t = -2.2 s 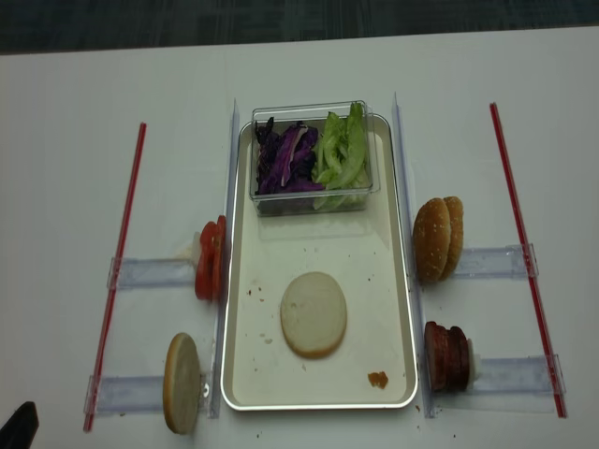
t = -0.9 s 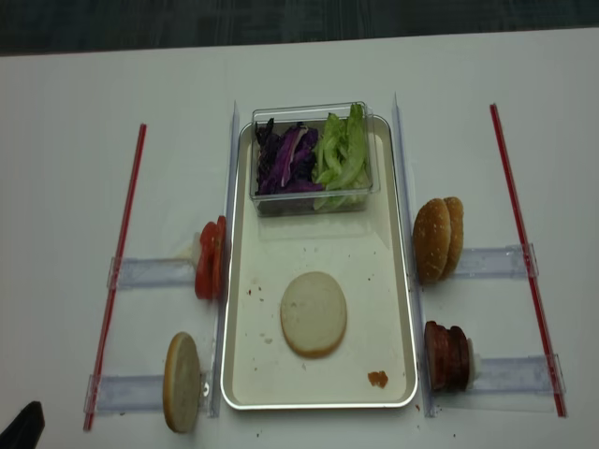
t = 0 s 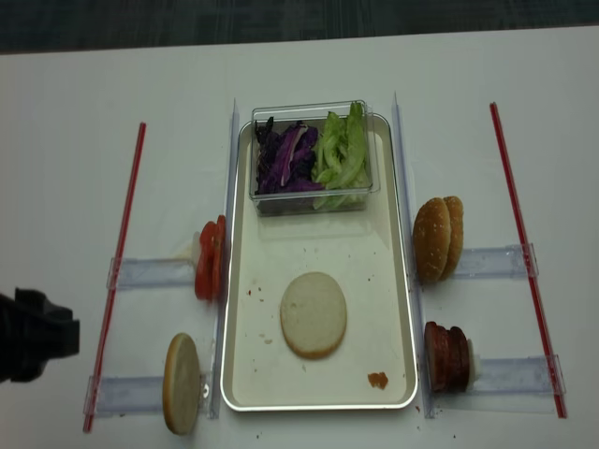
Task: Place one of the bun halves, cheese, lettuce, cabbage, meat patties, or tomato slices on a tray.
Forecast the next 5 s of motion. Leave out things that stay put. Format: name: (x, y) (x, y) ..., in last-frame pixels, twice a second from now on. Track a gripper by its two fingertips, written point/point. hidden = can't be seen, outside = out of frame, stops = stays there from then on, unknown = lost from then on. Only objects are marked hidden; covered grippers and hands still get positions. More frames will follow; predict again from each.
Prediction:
black robot gripper: (21, 363)/(45, 365) (52, 238)/(85, 238) (73, 210)/(109, 209) (87, 204)/(126, 202) (118, 209)/(157, 208) (170, 220)/(207, 222) (190, 236)/(226, 237) (200, 249)/(234, 251) (207, 260)/(239, 262) (211, 262)/(235, 265) (214, 263)/(228, 265)

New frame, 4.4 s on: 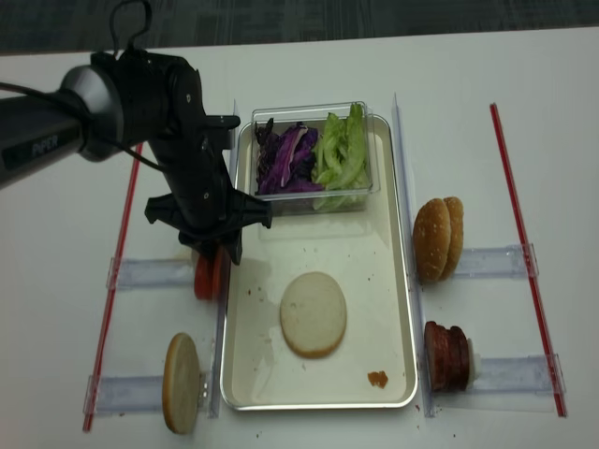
red tomato slice: (219, 257) (218, 258) (217, 258) (213, 249) (204, 230) (196, 217) (224, 264) (276, 275) (298, 297) (309, 287) (317, 296)
black robot gripper: (211, 262)/(237, 265) (214, 262)/(229, 265) (215, 261)/(222, 263) (207, 253)/(214, 255) (199, 230)/(206, 232) (192, 216)/(199, 218) (221, 260)/(227, 262) (271, 273)/(278, 275) (296, 301)/(303, 299) (307, 296)/(312, 292) (315, 304)/(320, 300)

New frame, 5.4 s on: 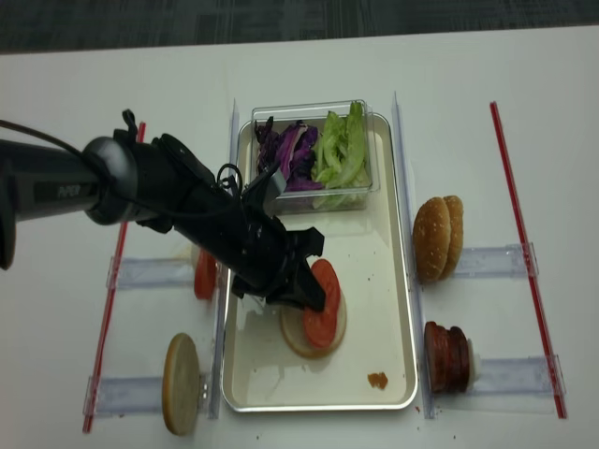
black robot gripper: (317, 311)/(323, 308) (316, 310)/(322, 306) (314, 311)/(319, 308) (311, 311)/(318, 307) (300, 311)/(313, 305) (280, 301)/(297, 297) (247, 284)/(266, 283) (211, 248)/(232, 250) (199, 228)/(221, 230) (156, 206)/(178, 207) (121, 191)/(144, 190)

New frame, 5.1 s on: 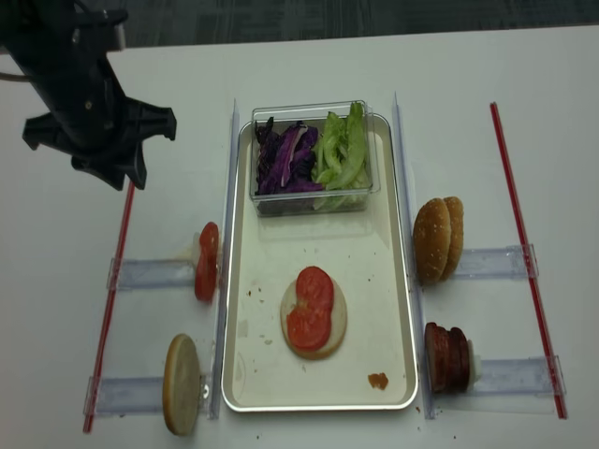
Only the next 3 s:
black robot gripper: (120, 190)/(142, 189) (95, 244)/(119, 244) (46, 295)/(74, 285) (15, 402)/(43, 399) (10, 386)/(39, 389) (0, 386)/(19, 388) (0, 401)/(23, 399)

